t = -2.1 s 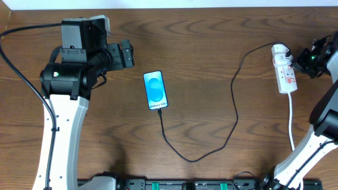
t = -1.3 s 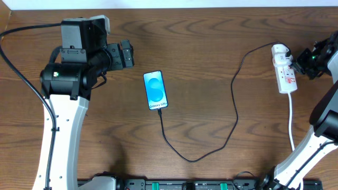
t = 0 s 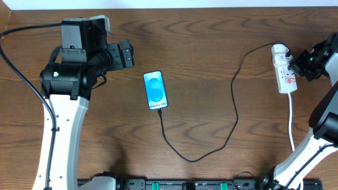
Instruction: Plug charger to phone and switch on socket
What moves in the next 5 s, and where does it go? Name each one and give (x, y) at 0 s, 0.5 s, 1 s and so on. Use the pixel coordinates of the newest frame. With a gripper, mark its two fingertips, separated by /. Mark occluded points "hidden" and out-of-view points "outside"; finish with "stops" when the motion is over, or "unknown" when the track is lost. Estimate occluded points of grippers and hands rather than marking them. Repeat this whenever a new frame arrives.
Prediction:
robot's right gripper: (289, 67)/(289, 67) (311, 66)/(311, 66) outside (274, 48)/(305, 52) (274, 71)/(305, 79) (280, 68)/(315, 72) (272, 90)/(308, 89) (255, 104)/(286, 101) (249, 107)/(279, 103) stops

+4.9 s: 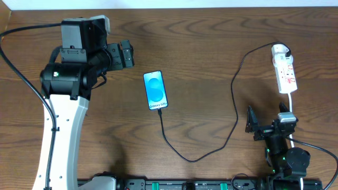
robot's left gripper: (105, 49)/(134, 47) (105, 49)/(134, 47) (103, 49)/(133, 47) (96, 60)/(127, 60) (100, 87)/(129, 91) (101, 103)/(129, 106) (99, 105)/(127, 107) stops

